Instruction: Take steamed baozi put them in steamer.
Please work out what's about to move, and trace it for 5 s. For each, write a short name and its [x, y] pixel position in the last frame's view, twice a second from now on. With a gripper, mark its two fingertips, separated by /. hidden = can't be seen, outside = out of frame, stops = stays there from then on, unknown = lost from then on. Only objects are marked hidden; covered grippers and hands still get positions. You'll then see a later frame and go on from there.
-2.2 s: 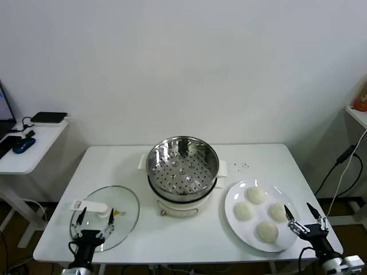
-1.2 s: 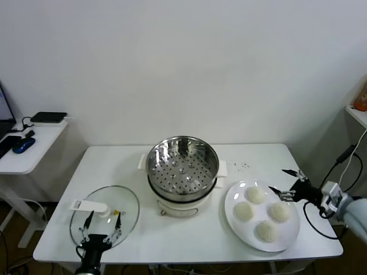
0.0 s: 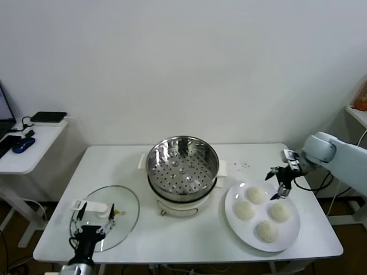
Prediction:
white baozi: [256, 195] [256, 195] [256, 195] [256, 195] [255, 195] [255, 194] [253, 183] [241, 160] [217, 139] [195, 140] [187, 146]
robot's left gripper: [86, 201]/[112, 202] [87, 198]/[113, 199] [86, 199]/[112, 200] [87, 200]/[113, 200] [87, 200]/[113, 200] [87, 200]/[113, 201] [86, 200]/[113, 201] [86, 200]/[113, 200] [86, 196]/[113, 197] [86, 192]/[113, 194] [87, 192]/[114, 194]
robot's right gripper: [267, 178]/[271, 197] [261, 174]/[266, 192] [257, 179]/[263, 197] [255, 184]/[260, 202] [255, 185]/[260, 203] [255, 187]/[258, 200] [253, 176]/[258, 190] [237, 148]/[246, 163] [209, 131]/[222, 143] [185, 135]/[200, 143] [179, 143]/[195, 148]

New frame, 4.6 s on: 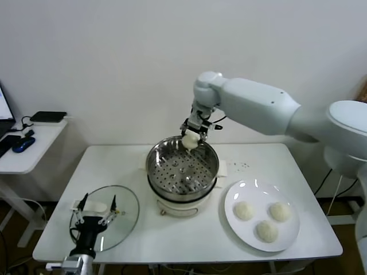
white baozi: [190, 141] [186, 147] [185, 151] [183, 155] stops
robot's left gripper: [87, 192]/[113, 194] [87, 193]/[114, 194] [87, 193]/[114, 195] [88, 194]/[115, 195] [88, 194]/[115, 196] [91, 193]/[117, 195] [93, 192]/[119, 194] [92, 191]/[119, 193] [94, 190]/[121, 192] stops
robot's right gripper: [183, 136]/[198, 144] [179, 144]/[195, 150] [178, 150]/[193, 155] [176, 151]/[195, 157] [180, 146]/[200, 153] [204, 134]/[221, 149] [240, 156]/[250, 177] [250, 180]/[258, 200] [243, 194]/[250, 214] [243, 198]/[251, 218] [242, 200]/[250, 219]

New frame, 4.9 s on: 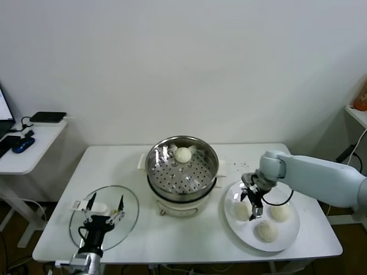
white baozi: [244, 211] [244, 208] [246, 201] [237, 171] [209, 156] [183, 148] [175, 157] [168, 165] [163, 170] stops
robot's right gripper: [242, 200]/[250, 219] [242, 202]/[249, 218] [245, 193]/[251, 209] [237, 162]/[243, 179] [208, 139]/[212, 157] [179, 140]/[183, 157] [168, 152]/[172, 168] [165, 158]/[168, 174] [165, 157]/[169, 175] [181, 148]/[187, 166] [228, 158]/[239, 178]

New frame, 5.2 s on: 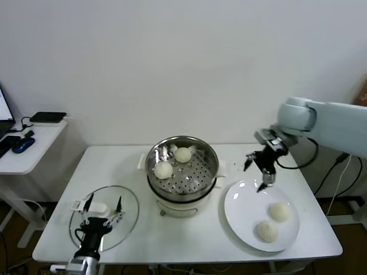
white baozi: [267, 231] [267, 231] [267, 231] [267, 231] [267, 231] [267, 231] [267, 227] [250, 205] [230, 179] [209, 161] [190, 171]
robot's right gripper: [246, 170]/[258, 191] [266, 196]/[279, 218] [264, 210]/[278, 232] [261, 215]/[275, 236] [261, 219]/[275, 240] [262, 221]/[275, 240] [262, 219]/[274, 236] [255, 197]/[269, 212] [234, 167]/[252, 178] [199, 155]/[219, 160] [177, 167]/[196, 169]

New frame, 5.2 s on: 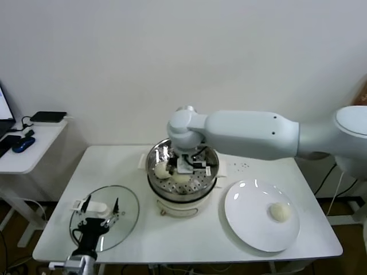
white baozi: [182, 175] [181, 183] stops
robot's left gripper: [90, 194]/[116, 196] [92, 193]/[118, 196] [93, 192]/[119, 194] [93, 192]/[119, 195] [94, 191]/[120, 194] [98, 190]/[124, 194] [104, 193]/[129, 199] [107, 200]/[132, 206] [105, 203]/[130, 209] stops
robot's right gripper: [174, 173]/[193, 174] [173, 182]/[192, 183] [172, 186]/[191, 187] [171, 182]/[194, 183] [178, 165]/[201, 168] [222, 151]/[241, 167] [269, 169]/[281, 191] [289, 188]/[299, 210] [283, 196]/[292, 216] [277, 199]/[285, 219] [277, 201]/[286, 221]

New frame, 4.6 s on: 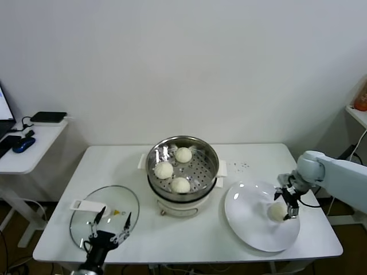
white baozi: [279, 212] [279, 209] [279, 207] [261, 187] [238, 164] [217, 147] [207, 159] [201, 167] [202, 170] stops
robot's right gripper: [276, 199]/[285, 219] [277, 201]/[285, 220] [277, 201]/[283, 216] [273, 182]/[278, 197] [252, 147]/[256, 161] [218, 138]/[222, 152] [202, 150]/[206, 163] [200, 160]/[204, 173] [202, 162]/[207, 176] [202, 155]/[207, 173] [204, 146]/[208, 164]

